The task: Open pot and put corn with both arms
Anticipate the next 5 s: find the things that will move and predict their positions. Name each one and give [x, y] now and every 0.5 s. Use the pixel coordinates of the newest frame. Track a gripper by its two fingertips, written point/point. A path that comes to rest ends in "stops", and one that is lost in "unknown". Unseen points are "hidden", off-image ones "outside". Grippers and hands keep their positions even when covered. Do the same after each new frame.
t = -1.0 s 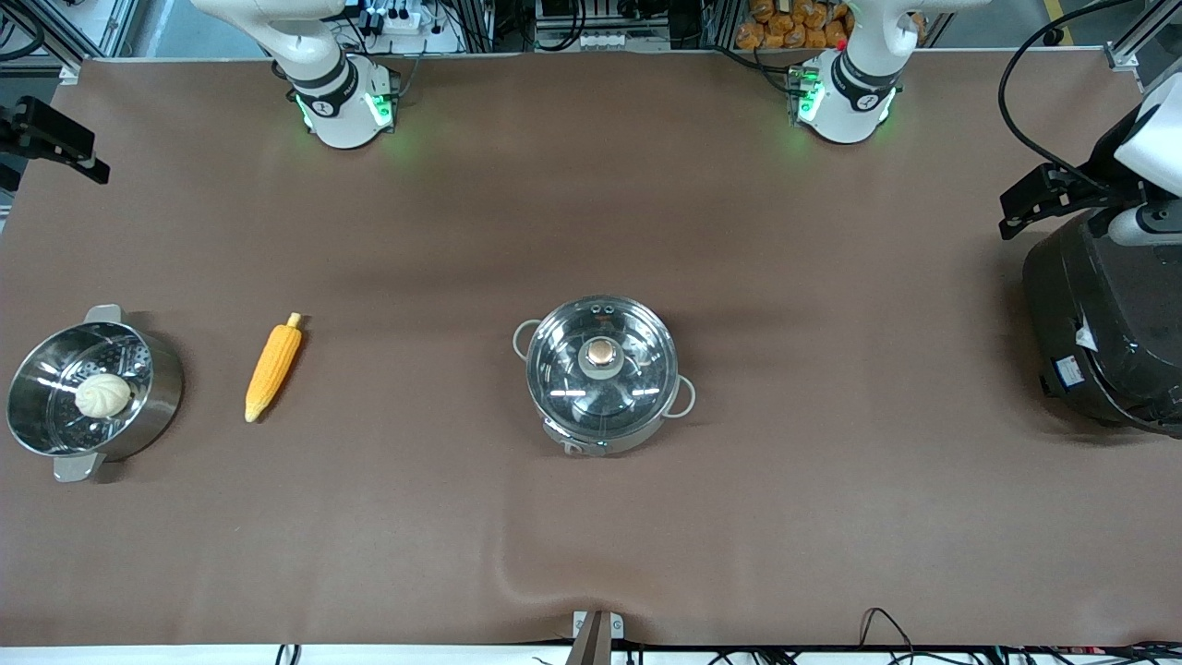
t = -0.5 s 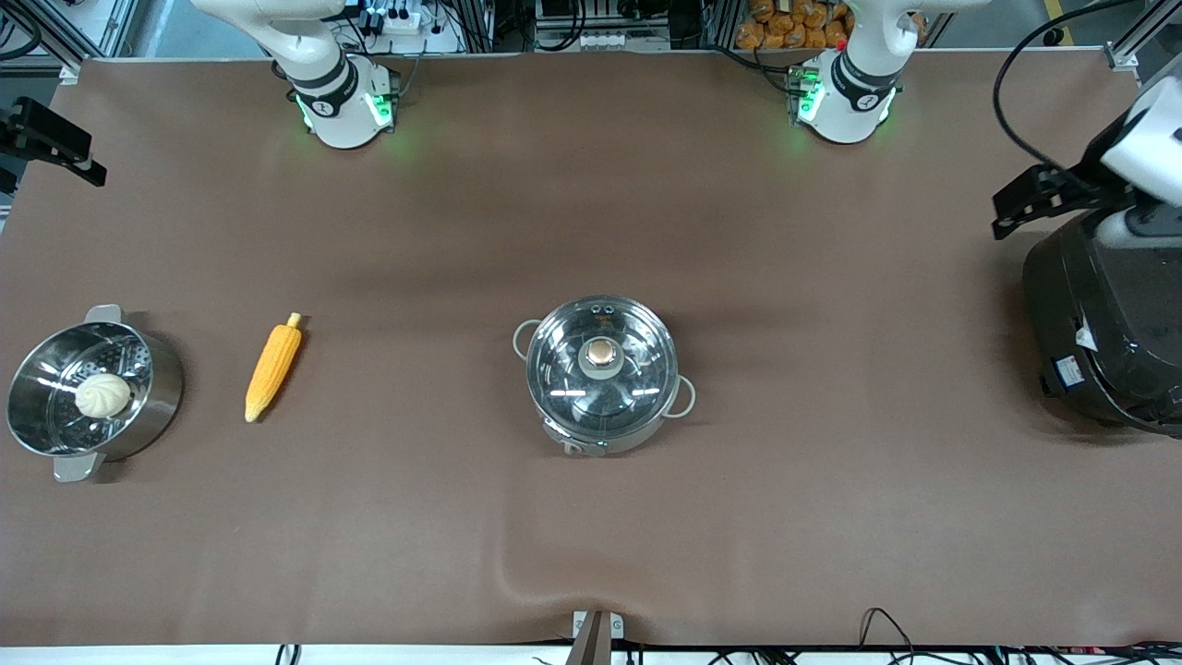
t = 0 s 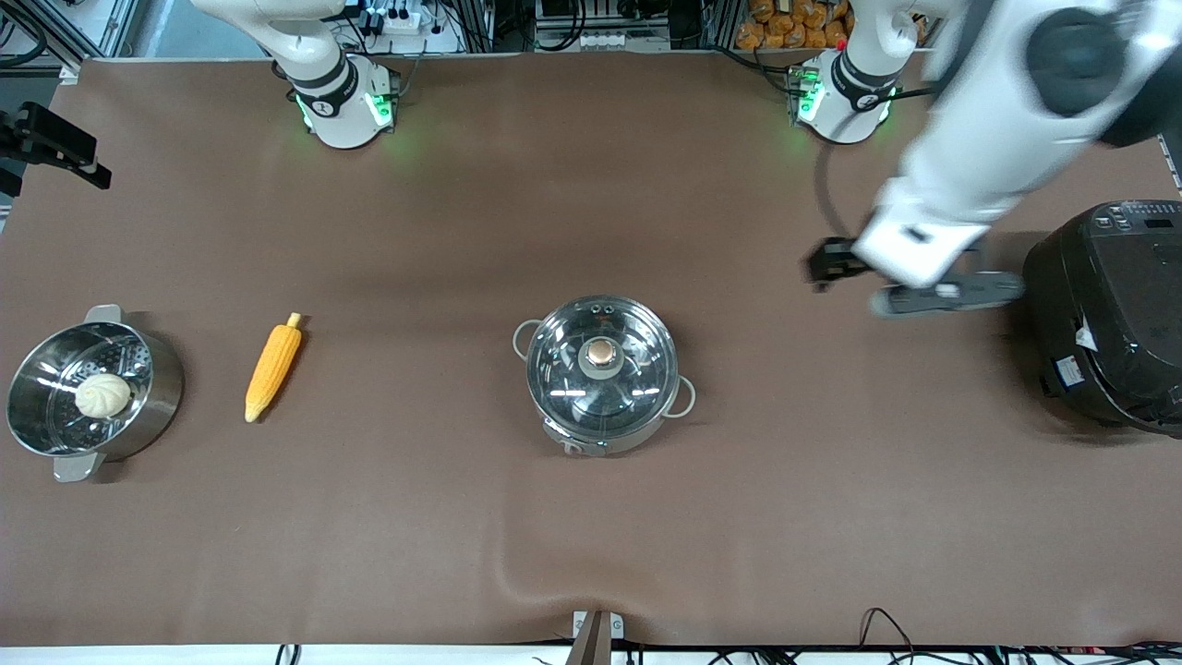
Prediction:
yellow corn cob: [273, 368] [273, 368] [273, 368] [273, 368] [273, 368] [273, 368] [273, 368] [270, 359] [277, 347] [295, 339] [333, 335]
glass pot lid with knob: [600, 364] [600, 364] [600, 364] [600, 364] [600, 364] [600, 364] [600, 364] [600, 364] [600, 364] [602, 364] [634, 359]
robot's left gripper: [819, 287]/[890, 278] [667, 328]/[728, 309] [613, 343]/[670, 324] [593, 354]/[646, 338] [584, 357]/[634, 343] [584, 362]/[626, 350] [582, 363]/[622, 352] [582, 360]/[616, 351] [584, 360]/[614, 352] [584, 360]/[613, 353] [599, 348]/[631, 339]
robot's right gripper: [24, 188]/[107, 182] [35, 199]/[118, 191] [63, 234]/[143, 225] [128, 298]/[197, 290] [201, 338]/[255, 337] [242, 343]/[286, 351] [265, 346]/[297, 355] [260, 334]/[281, 338] [281, 326]/[300, 328] [292, 312]/[312, 312] [306, 314]/[326, 313]

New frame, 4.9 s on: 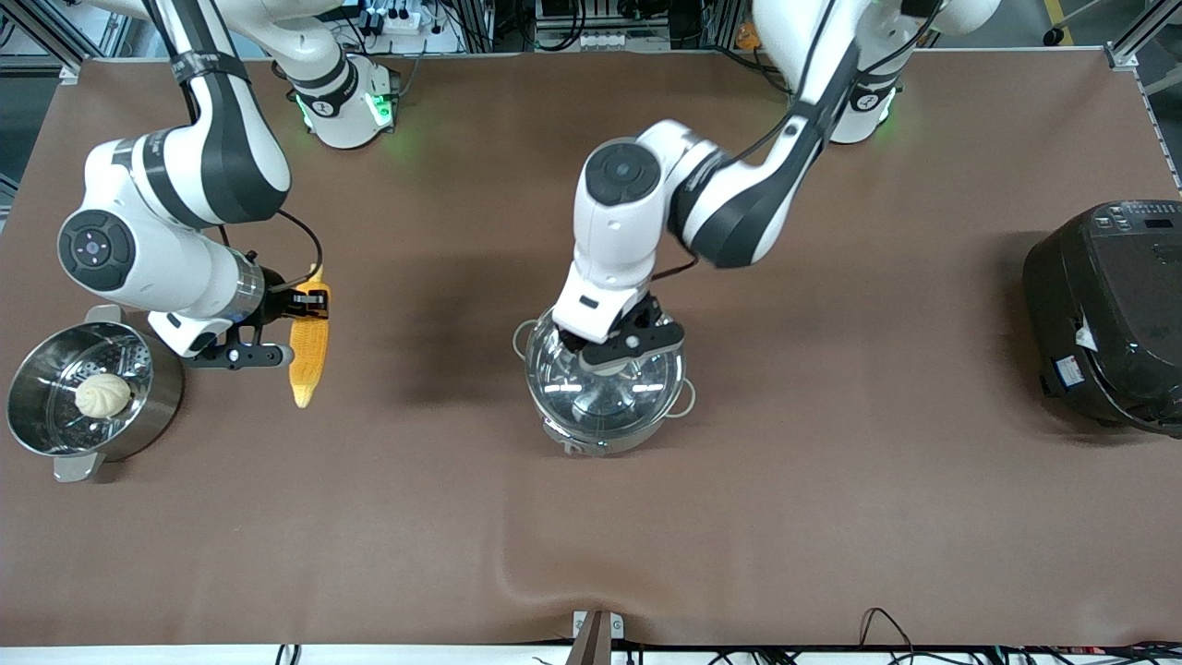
yellow corn cob: [310, 338] [415, 325] [548, 335] [586, 370] [600, 373] stops
glass pot lid with knob: [606, 364] [737, 342] [857, 334] [868, 330] [851, 338] [838, 344] stops
robot's left gripper: [589, 355]/[620, 347] [704, 330]/[741, 322] [859, 332]/[897, 323] [866, 327]/[899, 319] [845, 339]/[873, 332] [832, 340]/[857, 334] [826, 348]/[864, 339] [883, 334]/[945, 320] [932, 303]/[1005, 288] [956, 294]/[1031, 280] [1001, 304]/[1074, 289]
robot's right gripper: [303, 313]/[323, 312] [388, 303]/[410, 303] [560, 307]/[580, 307] [589, 349]/[609, 351] [569, 337]/[621, 342] [383, 344]/[445, 354] [196, 310]/[263, 308] [124, 259]/[196, 254] [94, 247]/[168, 241] [73, 240]/[148, 235] [75, 240]/[150, 235]

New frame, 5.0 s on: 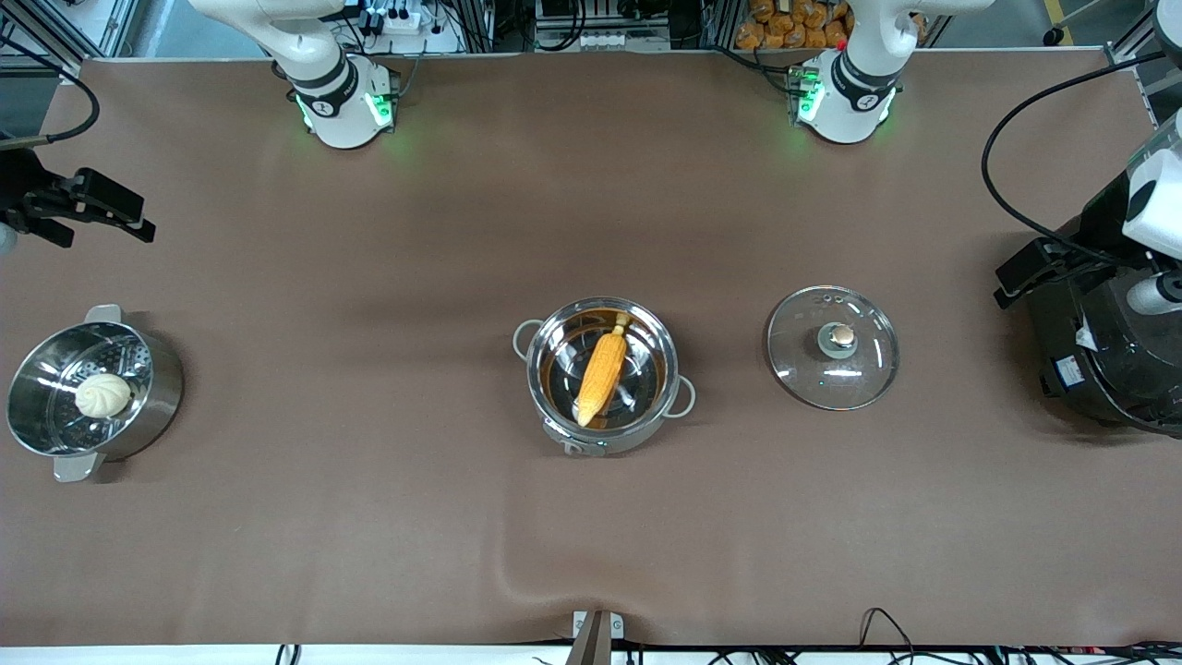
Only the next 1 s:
robot's left gripper: [1002, 303]/[1076, 289] [994, 304]/[1068, 292] [977, 284]/[1053, 277]

